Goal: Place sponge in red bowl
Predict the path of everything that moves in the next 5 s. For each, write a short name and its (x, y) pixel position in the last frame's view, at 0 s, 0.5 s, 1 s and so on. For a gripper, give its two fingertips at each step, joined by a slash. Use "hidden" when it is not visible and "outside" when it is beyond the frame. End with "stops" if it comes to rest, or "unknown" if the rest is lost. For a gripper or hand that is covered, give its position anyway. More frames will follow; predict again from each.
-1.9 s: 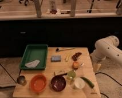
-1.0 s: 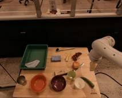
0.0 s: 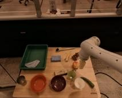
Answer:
robot's right gripper: (81, 68)/(79, 55) (77, 67)/(76, 55) (76, 66)/(74, 54) (74, 66)/(72, 54) (70, 65)/(69, 54) (67, 65)/(66, 54) (64, 65)/(63, 54) (62, 65)/(61, 54) (61, 64)/(59, 54) (59, 64)/(58, 54) (58, 65)/(56, 55)

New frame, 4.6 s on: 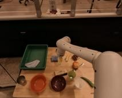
blue sponge: (56, 59) (56, 59) (56, 59) (56, 59) (56, 59) (56, 59) (56, 59) (56, 59) (57, 61) (57, 62) (59, 60)
robot's right gripper: (59, 64)/(57, 54) (58, 65)/(56, 55) (57, 66)/(55, 56) (56, 66)/(54, 57) (56, 67)/(54, 57) (56, 67)/(54, 58) (57, 67)/(54, 58) (56, 67)/(54, 60) (56, 64)/(55, 62) (56, 63)/(56, 62) (57, 61)/(57, 61)

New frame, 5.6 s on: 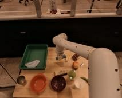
blue sponge: (61, 58) (61, 58) (60, 60) (58, 62) (56, 64) (53, 67) (50, 70) (46, 71) (44, 72) (42, 72) (41, 73)
robot's right gripper: (59, 60)/(59, 59) (59, 61)/(59, 60) (58, 63)/(58, 62) (56, 65)/(56, 65) (55, 68)/(54, 67) (51, 71)/(50, 71) (48, 74)/(48, 73) (46, 75)/(45, 75) (44, 76)/(43, 76) (42, 77)/(41, 77) (41, 78)/(40, 77)

